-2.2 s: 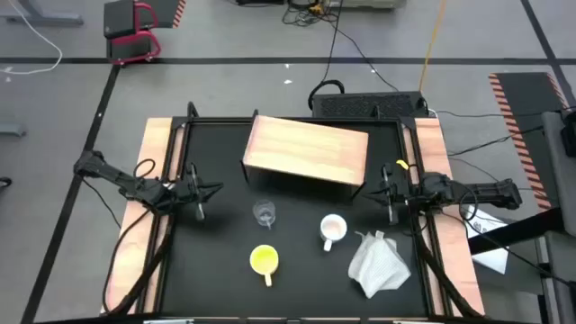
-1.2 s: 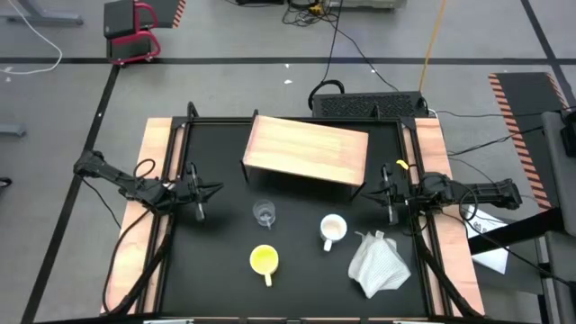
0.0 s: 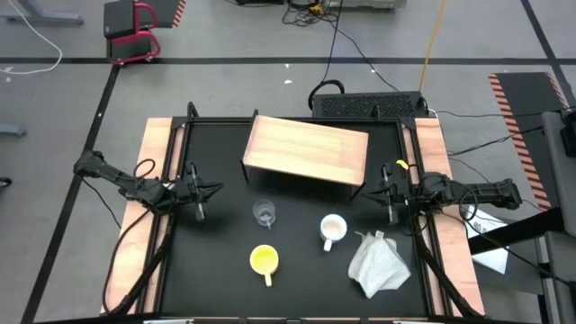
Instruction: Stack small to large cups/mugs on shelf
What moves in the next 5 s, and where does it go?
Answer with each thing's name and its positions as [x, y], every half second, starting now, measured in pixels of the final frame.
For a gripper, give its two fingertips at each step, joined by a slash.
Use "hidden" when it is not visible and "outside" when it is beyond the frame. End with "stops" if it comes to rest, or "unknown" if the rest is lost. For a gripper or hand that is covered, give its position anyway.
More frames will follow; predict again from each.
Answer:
left gripper: [223, 186]/[223, 184] [223, 186]/[223, 184] [223, 186]/[223, 184] [223, 186]/[223, 184] [223, 186]/[223, 184] [223, 186]/[223, 184] [222, 185]/[222, 184] [225, 185]/[225, 183] [228, 184]/[228, 182] [239, 189]/[239, 186] [251, 193]/[251, 191]

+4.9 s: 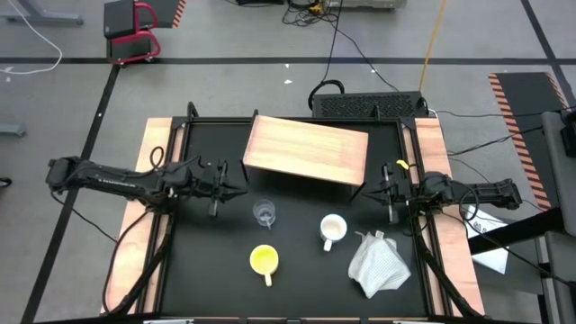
left gripper: [248, 193]/[248, 190] [263, 196]/[263, 193] [275, 201]/[275, 198] [270, 197]/[271, 195] [265, 202]/[267, 201] [265, 206]/[268, 204] [262, 205]/[267, 205] [258, 207]/[268, 206] [257, 209]/[268, 208] stops

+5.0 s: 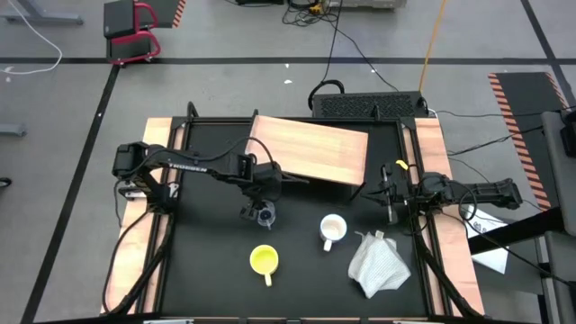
clear plastic mug: [264, 213] [264, 213] [264, 213] [265, 212] [265, 208] [259, 206] [252, 198] [244, 191] [243, 189] [245, 192] [247, 194]
left gripper: [256, 212]/[267, 212] [256, 213]/[266, 214] [256, 214]/[265, 215] [257, 213]/[264, 213] [257, 208]/[262, 208] [251, 205]/[257, 204] [243, 197]/[249, 196] [235, 189]/[241, 188] [234, 185]/[239, 184] [236, 184]/[240, 182] [239, 183]/[242, 181]

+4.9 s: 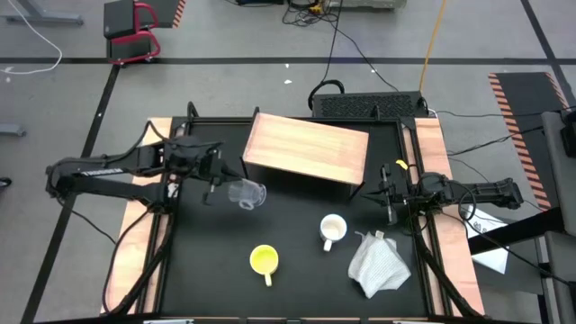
clear plastic mug: [247, 193] [250, 197] [252, 199] [254, 193] [258, 178] [263, 161] [269, 139] [269, 123] [273, 117] [273, 114] [266, 124]
left gripper: [239, 183]/[241, 181] [242, 186]/[245, 184] [245, 188]/[247, 185] [247, 182]/[249, 180] [252, 167]/[253, 164] [256, 148]/[257, 145] [262, 127]/[263, 125] [259, 110]/[260, 108] [266, 104]/[266, 101] [267, 101]/[268, 99] [261, 113]/[263, 111]

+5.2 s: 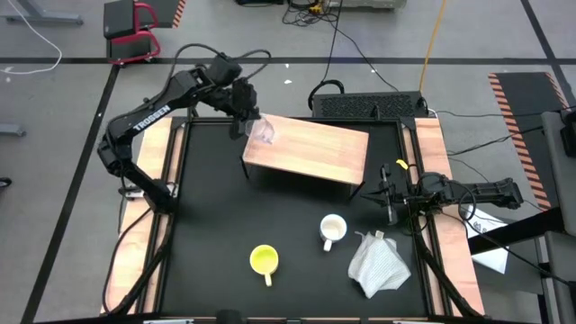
clear plastic mug: [261, 131] [262, 136] [263, 141] [263, 146] stops
left gripper: [257, 121]/[260, 119] [257, 127]/[260, 126] [257, 133]/[261, 132] [257, 139]/[261, 138] [256, 140]/[260, 139] [254, 141]/[260, 141] [254, 142]/[263, 142] [254, 142]/[265, 142] [253, 140]/[265, 140] [247, 144]/[256, 141] [241, 147]/[247, 143]

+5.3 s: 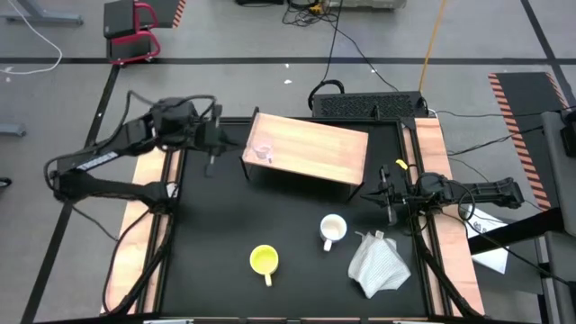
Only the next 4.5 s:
left gripper: [238, 149]/[241, 144] [241, 167]/[241, 163] [243, 185]/[243, 183] [243, 192]/[243, 190] [242, 194]/[242, 191] [239, 202]/[240, 199] [233, 215]/[234, 212] [245, 228]/[246, 225] [254, 242]/[256, 239] [262, 249]/[265, 247]

